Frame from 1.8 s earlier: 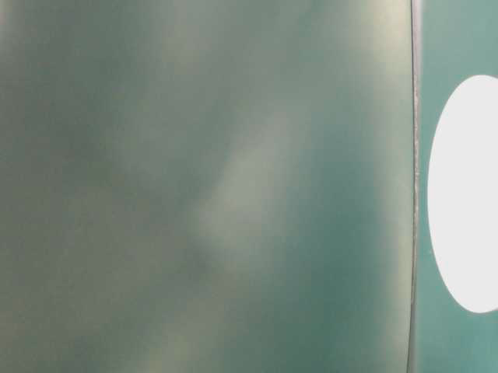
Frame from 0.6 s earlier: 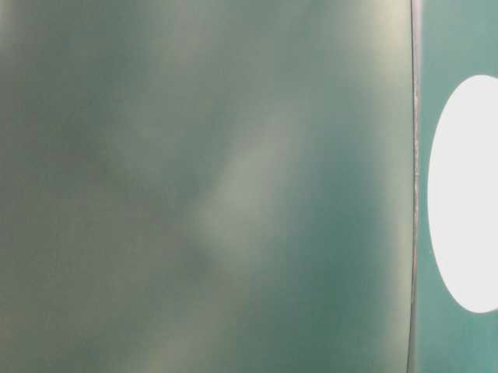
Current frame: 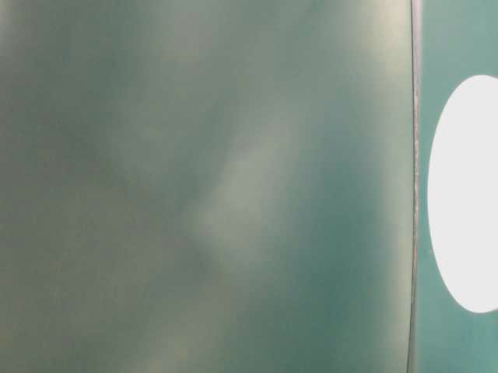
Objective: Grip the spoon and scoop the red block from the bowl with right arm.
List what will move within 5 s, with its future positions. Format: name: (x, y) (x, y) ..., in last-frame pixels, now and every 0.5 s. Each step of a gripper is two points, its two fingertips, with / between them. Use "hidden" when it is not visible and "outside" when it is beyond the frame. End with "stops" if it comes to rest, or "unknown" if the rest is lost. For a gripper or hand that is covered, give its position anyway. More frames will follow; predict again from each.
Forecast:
red plastic spoon: hidden hidden hidden hidden (433, 19) (287, 97) (334, 113) (358, 119) (393, 113) (428, 108) (451, 104)
black robot gripper: outside outside outside outside outside (269, 37)/(283, 31) (303, 71)/(311, 65) (328, 91)/(334, 84) (363, 91)/(367, 85) (398, 91)/(400, 85) (423, 92)/(424, 86)

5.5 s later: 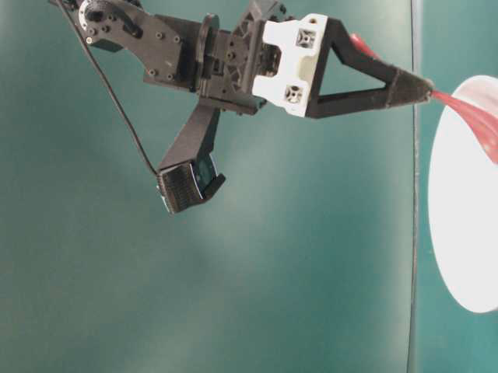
red plastic spoon: (456, 105) (464, 101) (475, 101) (477, 130) (466, 162) (450, 185) (436, 203) (413, 191) (385, 154) (350, 124) (318, 121)
small red-orange block: hidden hidden hidden hidden (496, 260) (488, 275) (466, 276) (436, 256) (396, 219) (353, 183) (318, 180)
black robot gripper: (430, 94)/(433, 89) (444, 92)/(444, 88) (463, 96)/(463, 92) (466, 124)/(466, 120) (453, 157)/(455, 153) (431, 172)/(432, 167) (414, 185)/(417, 181) (390, 169)/(393, 164) (365, 129)/(370, 124) (335, 94)/(341, 89) (301, 91)/(309, 86)

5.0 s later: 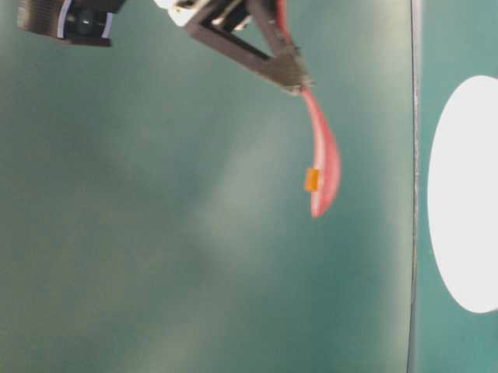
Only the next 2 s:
red plastic spoon: (316, 120) (286, 123) (262, 125) (268, 120) (268, 120)
small red-orange block: (316, 180) (285, 183) (260, 185) (268, 180) (268, 180)
black robot gripper: (300, 91)/(307, 85) (268, 93)/(277, 87) (243, 93)/(252, 88) (248, 90)/(258, 84) (248, 90)/(258, 84)

